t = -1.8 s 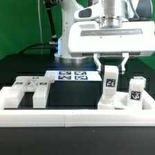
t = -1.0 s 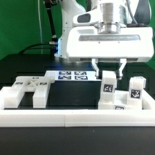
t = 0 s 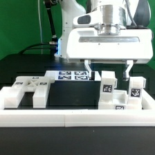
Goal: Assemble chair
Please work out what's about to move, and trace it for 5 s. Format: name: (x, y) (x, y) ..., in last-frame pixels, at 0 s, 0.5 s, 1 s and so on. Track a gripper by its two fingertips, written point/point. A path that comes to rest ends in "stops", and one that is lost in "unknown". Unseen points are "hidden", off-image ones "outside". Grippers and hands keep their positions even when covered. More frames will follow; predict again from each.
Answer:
white chair leg: (108, 88) (108, 88) (108, 88) (108, 88) (107, 88) (106, 88) (106, 88) (111, 88) (112, 88) stops
white chair seat assembly: (123, 98) (123, 98) (123, 98) (123, 98) (123, 98) (123, 98) (124, 98) (128, 97) (129, 98) stops
gripper: (97, 79)/(120, 80) (94, 79)/(122, 80) (93, 68)/(122, 68) (92, 74)/(121, 73) (91, 79)/(119, 78) (97, 80)/(114, 80) (99, 80)/(112, 81) (105, 79)/(115, 81) (107, 79)/(113, 82) (111, 79)/(112, 82) (108, 79)/(115, 83)

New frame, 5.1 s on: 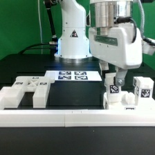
gripper: (106, 78)/(118, 84) (100, 80)/(125, 83) (97, 81)/(126, 81) (98, 81)/(122, 81) (103, 81)/(116, 81) (107, 80)/(117, 82) (110, 80)/(115, 83) (112, 80)/(114, 84) (110, 79)/(117, 85) (102, 80)/(123, 85) (99, 81)/(126, 83)

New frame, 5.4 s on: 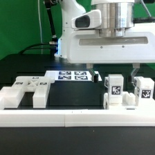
white chair leg: (116, 91) (114, 91) (113, 91) (114, 90) stops
gripper: (98, 82)/(127, 82) (102, 82)/(120, 82) (105, 82)/(118, 82) (111, 81)/(122, 83) (114, 82)/(121, 85) (114, 81)/(122, 86) (108, 80)/(127, 86) (107, 82)/(134, 85) (101, 83)/(130, 83) (99, 84)/(127, 83) (99, 84)/(125, 84)

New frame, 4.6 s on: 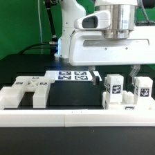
white chair leg: (115, 90) (115, 90) (112, 90) (111, 90) (112, 90) (113, 91) stops
gripper: (99, 84)/(126, 83) (99, 85)/(124, 84) (105, 85)/(118, 85) (105, 84)/(117, 86) (108, 84)/(115, 87) (110, 84)/(115, 87) (109, 83)/(117, 88) (106, 82)/(127, 87) (102, 83)/(129, 85) (98, 85)/(127, 85) (104, 85)/(119, 85)

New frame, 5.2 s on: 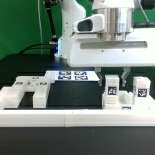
gripper: (105, 85)/(118, 85) (107, 85)/(118, 86) (109, 85)/(117, 87) (113, 85)/(116, 88) (109, 83)/(119, 89) (103, 82)/(125, 88) (99, 84)/(126, 87) (96, 85)/(124, 85) (104, 85)/(116, 85) (104, 84)/(116, 86) (108, 85)/(117, 88)

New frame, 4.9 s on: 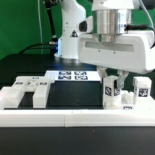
white chair leg: (112, 92) (114, 92) (115, 92) (115, 93) (115, 93) (115, 93) (115, 93) (114, 92) (113, 92) (115, 93) (115, 93)
gripper: (107, 85)/(117, 87) (111, 85)/(116, 88) (112, 85)/(115, 88) (109, 83)/(124, 89) (103, 84)/(128, 87) (101, 85)/(129, 87) (99, 87)/(126, 86) (106, 86)/(118, 86) (107, 86)/(119, 87) (111, 86)/(119, 88) (113, 85)/(117, 88)

